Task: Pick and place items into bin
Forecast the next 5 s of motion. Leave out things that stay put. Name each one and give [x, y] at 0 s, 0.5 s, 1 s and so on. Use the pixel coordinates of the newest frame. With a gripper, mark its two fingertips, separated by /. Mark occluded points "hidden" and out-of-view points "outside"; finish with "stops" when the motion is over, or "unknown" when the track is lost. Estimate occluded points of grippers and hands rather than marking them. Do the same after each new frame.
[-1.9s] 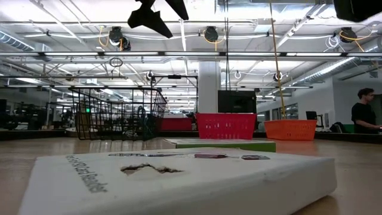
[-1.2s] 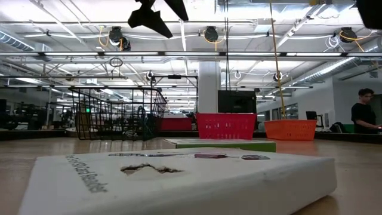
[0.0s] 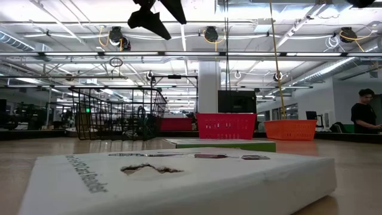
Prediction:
small white box: hidden hidden hidden hidden hidden hidden hidden [253, 78] [299, 82] [246, 56] [235, 105]
robot's right gripper: outside outside outside outside outside outside outside [256, 71]/[261, 81] [302, 86]/[301, 94] [241, 53]/[243, 61] [232, 104]/[236, 108]

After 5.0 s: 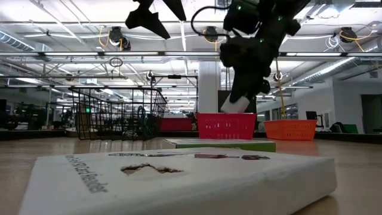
small white box: [235, 105] [230, 118] hidden hidden hidden hidden hidden hidden hidden hidden hidden
flat white and green box: [219, 146] [219, 146] [219, 146] [219, 146] [219, 146] [219, 146] [219, 146] [200, 145] [187, 145] [184, 146] [181, 146]
robot's left gripper: [170, 39]/[185, 21] [171, 40]/[185, 22] [171, 38]/[184, 20] [175, 43]/[181, 29] [181, 58]/[182, 57] [169, 131]/[169, 130] [169, 134]/[169, 134] [163, 159]/[163, 159] [178, 157]/[179, 156] [161, 104]/[161, 103] [130, 152]/[130, 152]
robot's right gripper: [232, 104]/[236, 108] [223, 110]/[227, 117] [219, 63]/[224, 79] [240, 42]/[245, 61] [269, 66]/[276, 82] [273, 102]/[275, 106] [288, 151]/[289, 151] [254, 157]/[254, 157] [229, 133]/[229, 133] [249, 144]/[249, 144] [251, 148]/[251, 148]

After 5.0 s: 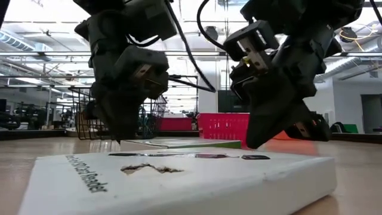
flat white and green box: [181, 146] [188, 147] [185, 146] [184, 145] [190, 142] [205, 119] [197, 114] [191, 110] [189, 110] [187, 109] [186, 109]
white SD card reader box: [179, 182] [187, 184] [192, 185] stops
robot's left gripper: [130, 152]/[130, 152] [155, 138]/[156, 137] [157, 133]/[157, 133] [152, 143]/[152, 143] [152, 154]/[153, 154] [172, 143]/[173, 142] [170, 144]/[171, 143] [171, 144]/[173, 142] [173, 142]/[177, 138] [165, 143]/[169, 139] [129, 118]/[132, 116]
robot's right gripper: [251, 148]/[251, 148] [251, 154]/[251, 154] [248, 153]/[248, 153] [250, 155]/[250, 155] [232, 155]/[232, 155] [210, 136]/[210, 136] [205, 114]/[205, 114] [204, 109]/[204, 109] [200, 101]/[200, 101] [200, 101]/[200, 101] [203, 101]/[203, 101]

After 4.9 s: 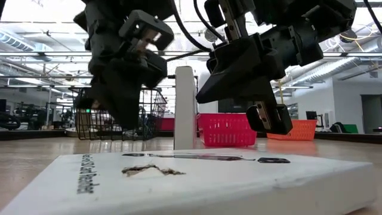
robot's left gripper: [131, 129]/[134, 126] [129, 83]/[132, 81] [126, 40]/[128, 38] outside outside outside outside outside outside outside outside
robot's right gripper: [201, 100]/[201, 100] [217, 111]/[217, 111] [295, 123]/[295, 123] [267, 25]/[267, 25] outside outside [223, 8]/[209, 17] [212, 72]/[196, 72] [187, 55]/[181, 61] outside/[206, 29] outside/[229, 32]

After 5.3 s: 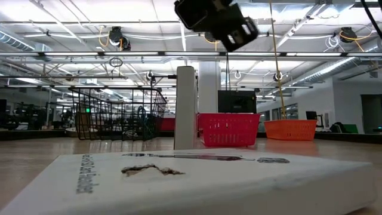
flat white and green box: [186, 109] [186, 109] [186, 109] [186, 109] [186, 109] [186, 109] [200, 101] [217, 61] [260, 75] [276, 94] [281, 108]
robot's right gripper: outside/[194, 27] [153, 3]/[173, 26] [169, 20]/[194, 41] [167, 40]/[205, 65] [176, 69]/[212, 89] [176, 89]/[210, 107] [191, 102]/[195, 105] [211, 44]/[214, 47] [261, 64]/[263, 65] [276, 84]/[278, 84] [276, 100]/[277, 100]

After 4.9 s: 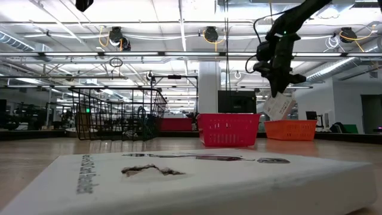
flat white and green box: [279, 106] [288, 114] [287, 122] [287, 122] [288, 123] [294, 125] stops
orange plastic basket: [290, 130] [290, 130] [290, 130] [290, 130] [292, 130] [302, 130] stops
robot's left gripper: outside outside outside outside outside outside outside [139, 2]/outside [131, 29]/[132, 24] [163, 63]/[166, 56] [140, 121]/[144, 115]
robot's right gripper: [276, 98]/[278, 98] [283, 103]/[287, 103] [286, 100]/[295, 102] [284, 101]/[291, 103] [291, 115]/[297, 115] [285, 115]/[287, 115] [269, 96]/[270, 96] [241, 36]/[242, 39] [275, 29]/[276, 34] [335, 39]/[335, 39] outside

